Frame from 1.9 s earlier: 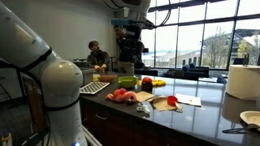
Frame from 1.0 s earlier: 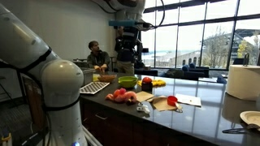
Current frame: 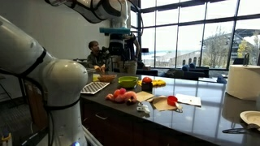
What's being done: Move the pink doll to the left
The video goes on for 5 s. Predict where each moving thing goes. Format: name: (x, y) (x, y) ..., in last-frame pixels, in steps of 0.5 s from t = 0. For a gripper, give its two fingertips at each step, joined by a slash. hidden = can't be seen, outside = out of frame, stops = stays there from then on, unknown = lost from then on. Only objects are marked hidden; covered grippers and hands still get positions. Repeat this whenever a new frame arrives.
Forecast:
black robot gripper: (108, 68)/(125, 69) (109, 68)/(124, 67) (110, 68)/(124, 66) (110, 68)/(124, 65) (111, 69)/(123, 66) (113, 70)/(122, 66) (114, 72)/(121, 68) (115, 77)/(121, 73) (116, 83)/(121, 78) (117, 87)/(122, 83) (117, 89)/(123, 84)

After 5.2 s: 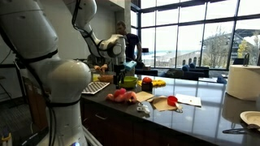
pink plush doll: (121, 96) (121, 96) (121, 96) (121, 96) (121, 96) (121, 96) (121, 96) (119, 94) (116, 91) (113, 89) (109, 88)
black robot gripper: (117, 89)/(123, 84) (118, 89)/(123, 85) (117, 91)/(122, 86) (118, 96)/(123, 91) (120, 101)/(124, 95) (123, 102)/(125, 98) (123, 102)/(124, 99) (121, 99)/(122, 96) (118, 95)/(119, 92) (116, 93)/(116, 90) (114, 91)/(113, 88)

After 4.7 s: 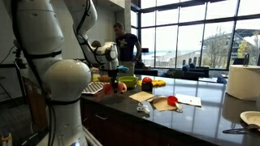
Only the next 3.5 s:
pink plush doll: (112, 89) (108, 87) (105, 88) (97, 91) stops
black robot gripper: (115, 93)/(116, 90) (114, 90)/(112, 88) (110, 90)/(108, 88) (101, 93)/(99, 91) (103, 94)/(99, 91) (106, 91)/(99, 89) (107, 83)/(100, 81) (113, 78)/(108, 75)

